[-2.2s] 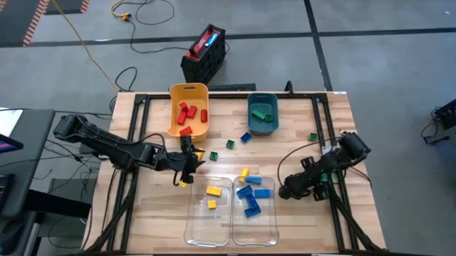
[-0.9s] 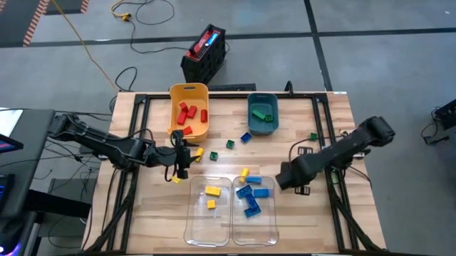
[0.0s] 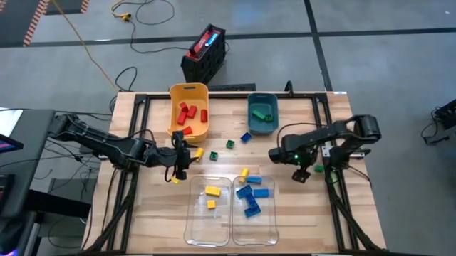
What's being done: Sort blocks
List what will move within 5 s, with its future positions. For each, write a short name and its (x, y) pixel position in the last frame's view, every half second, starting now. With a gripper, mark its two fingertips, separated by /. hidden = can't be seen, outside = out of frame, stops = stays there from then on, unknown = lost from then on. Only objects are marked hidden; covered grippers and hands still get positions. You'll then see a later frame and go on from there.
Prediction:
green rectangular block: (319, 169) (319, 169) (318, 169) hidden hidden hidden hidden hidden hidden (264, 111) (264, 111)
robot's right gripper: (311, 175)/(316, 162) (317, 176)/(320, 164) (321, 172)/(321, 166) (319, 167)/(321, 163) (291, 154)/(294, 151) (268, 132)/(271, 129) (262, 113)/(264, 110) (262, 106)/(265, 103) (262, 108)/(267, 103) (286, 124)/(293, 114) (301, 142)/(307, 131)

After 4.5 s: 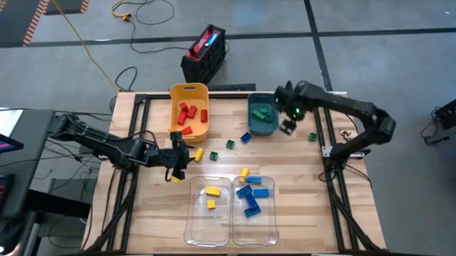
green square block: (313, 137) hidden hidden hidden hidden hidden hidden hidden hidden (255, 120) (255, 120)
robot's left gripper: (196, 148)/(196, 157) (195, 148)/(196, 157) (196, 148)/(196, 157) (195, 149)/(196, 158) (196, 149)/(196, 158) (195, 149)/(196, 158) (196, 149)/(196, 158) (197, 149)/(197, 158) (201, 143)/(203, 152) (202, 145)/(204, 154) (204, 141)/(207, 150)
robot's right gripper: (288, 126)/(295, 116) (302, 142)/(308, 131) (312, 142)/(316, 129) (315, 143)/(320, 129) (312, 143)/(315, 131) (313, 140)/(314, 137) (300, 124)/(301, 120) (263, 111)/(265, 107) (258, 119)/(261, 111) (255, 108)/(261, 97) (256, 119)/(263, 107)

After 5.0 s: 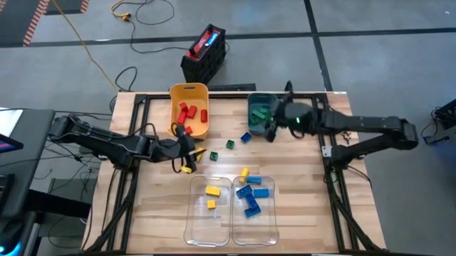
robot's left gripper: (205, 141)/(207, 149) (201, 142)/(203, 151) (194, 148)/(195, 157) (199, 153)/(196, 160) (200, 147)/(194, 154) (199, 152)/(191, 155) (202, 153)/(194, 152) (210, 149)/(203, 148) (210, 149)/(203, 146) (209, 156)/(202, 153) (207, 157)/(202, 155)
robot's right gripper: (256, 117)/(263, 105) (255, 135)/(262, 123) (260, 142)/(267, 129) stops

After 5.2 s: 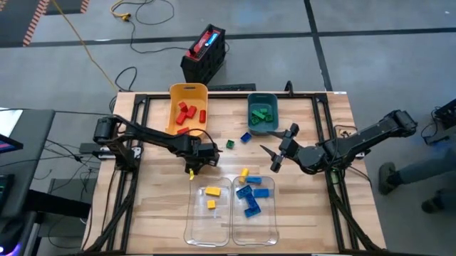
yellow cylinder block: hidden hidden (204, 179) (204, 208) (208, 221) (214, 218) (213, 228) (212, 238) (212, 232) (213, 228) (213, 228)
robot's left gripper: (207, 157)/(202, 155) (209, 153)/(203, 152) (212, 172)/(207, 173) (214, 207)/(208, 207) (213, 215)/(207, 219) (212, 209)/(205, 215) (224, 182)/(219, 191) (225, 135)/(224, 145) (227, 138)/(225, 149) (233, 139)/(230, 151) (234, 140)/(230, 152)

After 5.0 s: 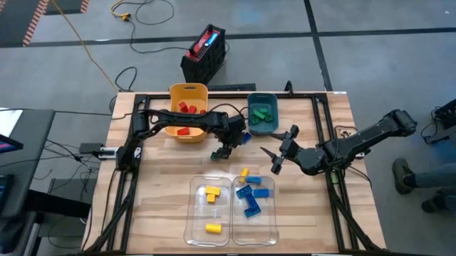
robot's left gripper: (234, 140)/(230, 152) (230, 146)/(227, 155) (230, 144)/(228, 149) (252, 128)/(251, 134) (262, 111)/(263, 117) (261, 117)/(262, 125) (260, 116)/(259, 126) (244, 126)/(245, 134) (240, 126)/(246, 139) (243, 125)/(250, 139) (245, 130)/(250, 143)
robot's right gripper: (261, 148)/(267, 134) (261, 148)/(267, 134) (261, 148)/(268, 134) (261, 148)/(268, 134) (262, 144)/(270, 131) (263, 147)/(271, 133) (267, 147)/(275, 134) (280, 144)/(290, 131) (283, 151)/(291, 137) stops

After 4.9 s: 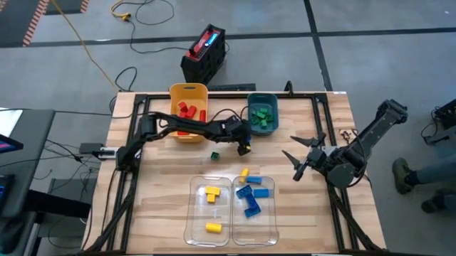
small blue block: (246, 137) hidden hidden hidden hidden hidden (247, 195) stops
robot's left gripper: (243, 128)/(249, 142) (245, 138)/(246, 143) (245, 144)/(245, 150) (249, 191)/(246, 197) (250, 194)/(247, 202) (252, 186)/(247, 199) (228, 169)/(226, 181) (209, 154)/(210, 166) (207, 149)/(209, 160) stops
robot's right gripper: (283, 151)/(291, 137) (283, 151)/(291, 137) (283, 151)/(291, 137) (282, 150)/(291, 136) (282, 150)/(291, 136) (282, 151)/(290, 137) (271, 150)/(277, 138) (260, 158)/(258, 147) (251, 168)/(246, 159) (247, 175)/(241, 165) (248, 175)/(243, 168)

